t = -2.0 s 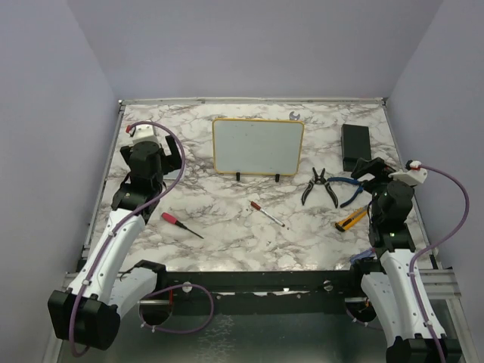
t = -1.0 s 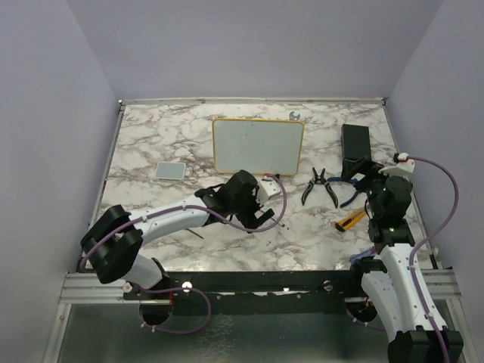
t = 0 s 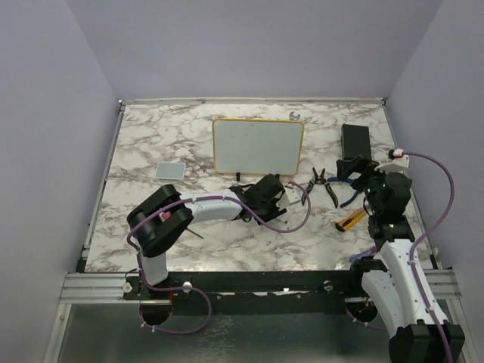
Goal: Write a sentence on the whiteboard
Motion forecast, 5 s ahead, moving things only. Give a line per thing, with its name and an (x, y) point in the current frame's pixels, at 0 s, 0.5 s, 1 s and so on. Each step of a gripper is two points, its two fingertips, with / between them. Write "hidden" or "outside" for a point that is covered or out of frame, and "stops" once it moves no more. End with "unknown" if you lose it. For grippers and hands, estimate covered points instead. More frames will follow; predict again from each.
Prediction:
white marker pen: (272, 216) hidden (270, 217) (269, 217) hidden (272, 200) (271, 205) hidden hidden hidden hidden
robot's left gripper: (265, 209)/(269, 218) (264, 217)/(265, 219) (257, 212)/(263, 224) (250, 219)/(254, 227) (251, 223)/(251, 224) (252, 211)/(252, 213) (254, 216)/(255, 217) (252, 218)/(252, 219) (252, 218)/(252, 219) (251, 219)/(252, 220) (246, 205)/(254, 224)
robot's right gripper: (339, 160)/(362, 167) (339, 160)/(361, 166) (339, 160)/(361, 167) (338, 160)/(360, 167) (336, 160)/(358, 166) (303, 180)/(313, 182) (279, 203)/(282, 201) (270, 211)/(272, 209) (266, 214)/(267, 213) (265, 213)/(266, 213) (264, 210)/(264, 210)

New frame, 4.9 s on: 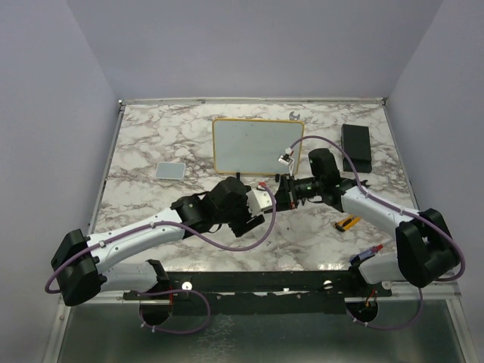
white marker pen: hidden (265, 204) (265, 203) (266, 201) (267, 204) (270, 208) (271, 209) (271, 209) (273, 209) (278, 202) (281, 192)
red marker cap: hidden (249, 208) (248, 207) (247, 207) (250, 210) (252, 213) (253, 215) (253, 215) (257, 213) (251, 214) (247, 211)
robot's left gripper: (247, 208)/(254, 225) (243, 196)/(251, 210) (249, 209)/(250, 211) (250, 210)/(250, 211) (251, 213)/(252, 214) (253, 217)/(253, 218) (253, 220)/(254, 220) (254, 220)/(254, 221) (259, 215)/(259, 216) (252, 217)/(253, 218) (247, 214)/(247, 215)
robot's right gripper: (264, 211)/(264, 211) (263, 206)/(263, 206) (263, 205)/(263, 205) (263, 207)/(263, 205) (263, 207)/(263, 205) (264, 210)/(265, 209) (265, 213)/(266, 211) (267, 211)/(267, 211) (274, 209)/(274, 208) (283, 200)/(283, 200) (286, 191)/(286, 190)

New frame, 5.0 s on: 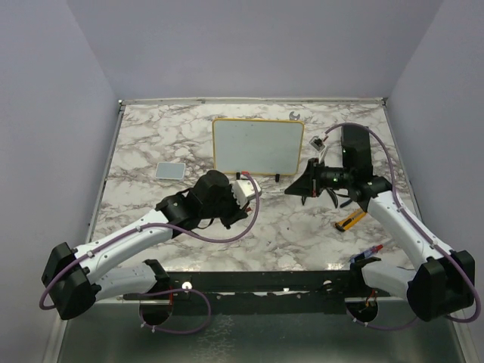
white marker pen: (281, 192) (289, 187) (292, 188) (297, 183) (287, 173) (251, 159) (241, 148) (234, 147) (233, 142) (231, 143) (230, 146)
red marker cap: (247, 211) hidden hidden hidden (250, 236) stops
robot's left gripper: (247, 214)/(247, 215) (251, 225)/(252, 226) (250, 231)/(257, 236) (243, 216)/(265, 230) (201, 148)/(227, 153) (190, 132)/(214, 134) (202, 120)/(223, 120) (207, 121)/(223, 120) (210, 123)/(223, 123) stops
robot's right gripper: (286, 190)/(287, 190) (292, 186)/(293, 186) (294, 187)/(295, 186) (298, 184)/(298, 183) (286, 174)/(287, 173) (251, 158)/(252, 158) (240, 146)/(241, 146) (232, 147)/(233, 147) (232, 142)/(233, 142) (230, 141)/(231, 141) (231, 147)/(231, 146)

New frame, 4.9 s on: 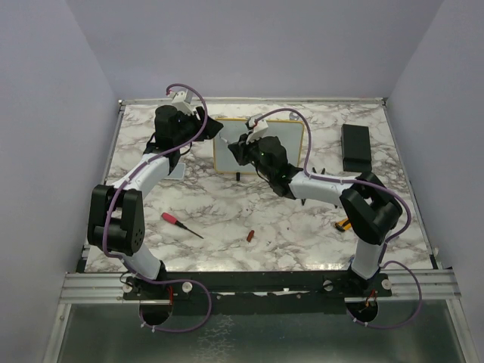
white marker pen: (230, 145) (230, 150) (231, 152) (231, 145) (231, 142) (232, 143) (234, 146) (235, 150) (231, 153) (228, 155) (235, 150)
robot's right gripper: (231, 145)/(231, 144) (230, 150)/(231, 150) (229, 154)/(230, 154) (230, 143)/(231, 143) (228, 140)/(229, 140) (230, 140)/(231, 139) (237, 146)/(238, 146) (233, 148)/(234, 148) (230, 153)/(231, 152) (226, 154)/(227, 153) (235, 149)/(236, 148)

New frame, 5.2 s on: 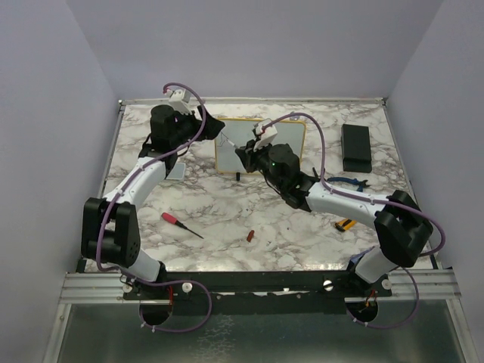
robot's left gripper: (207, 123)/(224, 123) (202, 136)/(219, 136) (196, 145)/(214, 145) stops

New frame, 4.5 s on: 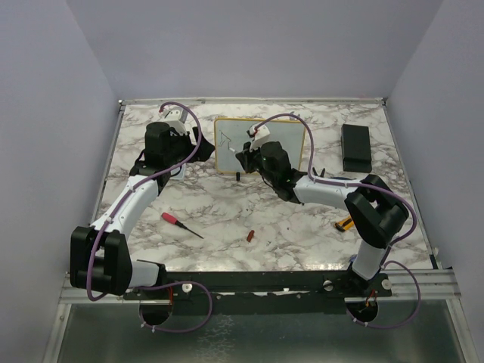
robot's right gripper: (239, 153)/(239, 153) (240, 149)/(241, 149) (243, 149)/(244, 148) (244, 149)/(245, 149) (243, 151)/(244, 150) (245, 152)/(246, 151) (248, 150)/(249, 150) (248, 149)/(249, 149) (247, 148)/(248, 148) (243, 150)/(244, 150) (244, 154)/(245, 154)

